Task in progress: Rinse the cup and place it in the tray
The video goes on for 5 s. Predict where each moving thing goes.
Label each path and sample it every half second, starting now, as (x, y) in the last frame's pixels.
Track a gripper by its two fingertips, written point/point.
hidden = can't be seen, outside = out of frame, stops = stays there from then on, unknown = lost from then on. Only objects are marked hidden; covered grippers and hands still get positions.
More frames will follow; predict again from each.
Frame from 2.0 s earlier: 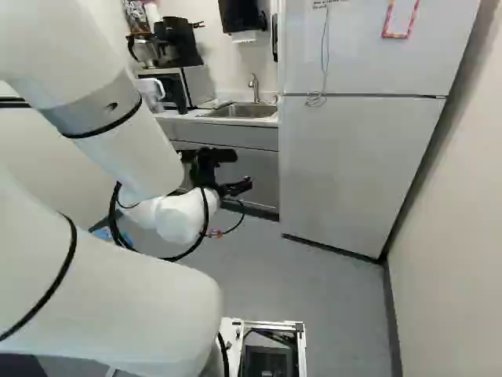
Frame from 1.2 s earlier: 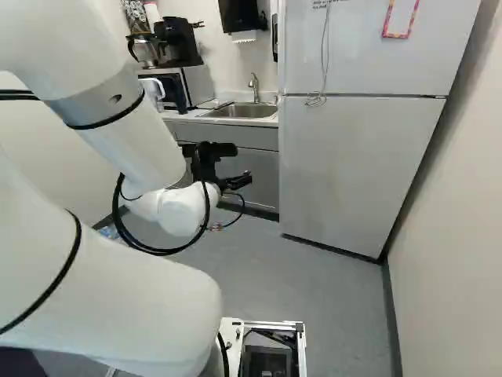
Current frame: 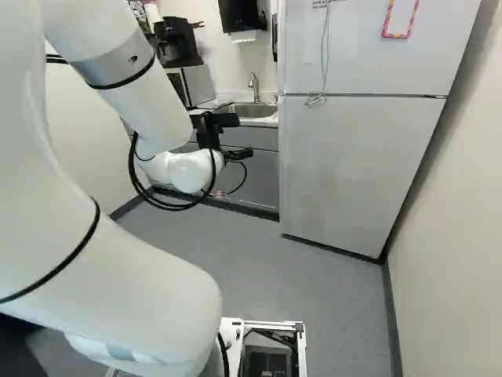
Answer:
black robot gripper: (252, 152)/(218, 148) (252, 144)/(218, 140) (252, 135)/(218, 132) (252, 126)/(218, 124) (252, 117)/(218, 115) (252, 108)/(218, 106) (252, 100)/(218, 98) (252, 93)/(218, 91) (251, 86)/(218, 85) (251, 79)/(217, 79) (251, 79)/(217, 79)

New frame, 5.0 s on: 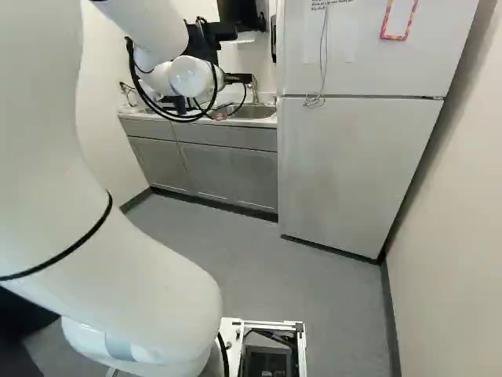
metal faucet handle: (254, 79) (251, 79) (251, 80) (251, 80) (252, 80) (251, 81) (251, 81) (258, 81) (269, 81) (279, 81) (282, 82)

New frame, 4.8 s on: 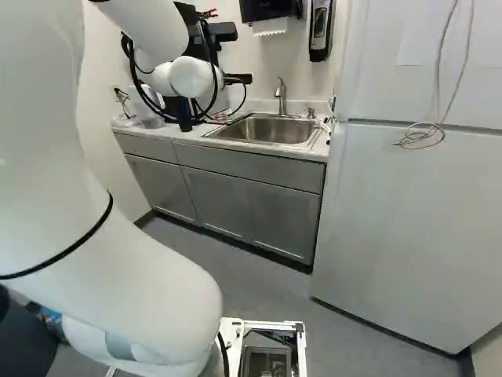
black robot gripper: (251, 79)/(217, 79) (251, 79)/(217, 79) (251, 79)/(217, 79) (251, 79)/(217, 79) (251, 79)/(217, 79) (251, 79)/(217, 79) (251, 79)/(217, 79) (256, 79)/(223, 79) (260, 79)/(228, 79) (265, 79)/(233, 79) (271, 82)/(240, 82)

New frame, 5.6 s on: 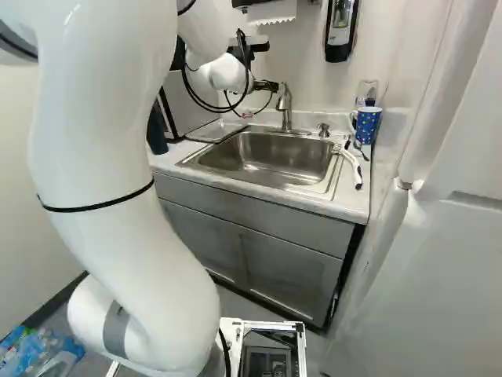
black robot gripper: (278, 87)/(248, 86) (283, 86)/(254, 85) (288, 86)/(260, 84) (290, 82)/(261, 81) (290, 79)/(262, 78) (285, 79)/(256, 78) (279, 80)/(250, 79) (274, 84)/(244, 83) (270, 95)/(238, 94) (265, 106)/(232, 104) (269, 117)/(235, 114)

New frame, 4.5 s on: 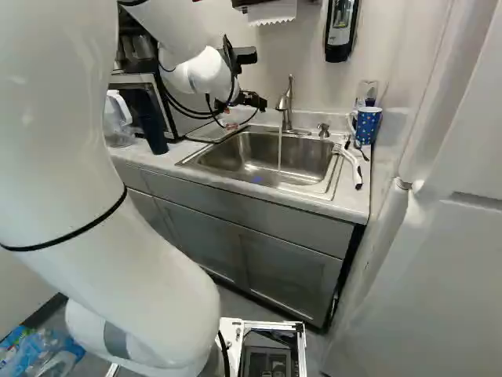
black robot gripper: (265, 106)/(232, 104) (269, 117)/(235, 114) (274, 128)/(239, 124) (279, 136)/(244, 132) (282, 136)/(246, 132) (278, 136)/(243, 132) (266, 136)/(231, 132) (254, 137)/(219, 133) (241, 137)/(206, 133) (228, 137)/(193, 133) (216, 136)/(181, 132)

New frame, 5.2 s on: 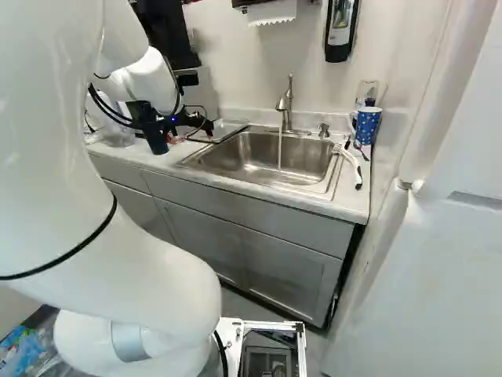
black robot gripper: (211, 136)/(177, 132) (199, 135)/(165, 131) (187, 134)/(153, 131) (178, 134)/(144, 131) (177, 134)/(144, 131) (177, 134)/(143, 131) (177, 135)/(143, 131) (177, 136)/(143, 132) (176, 133)/(143, 129) (174, 129)/(142, 126) (173, 124)/(140, 123)

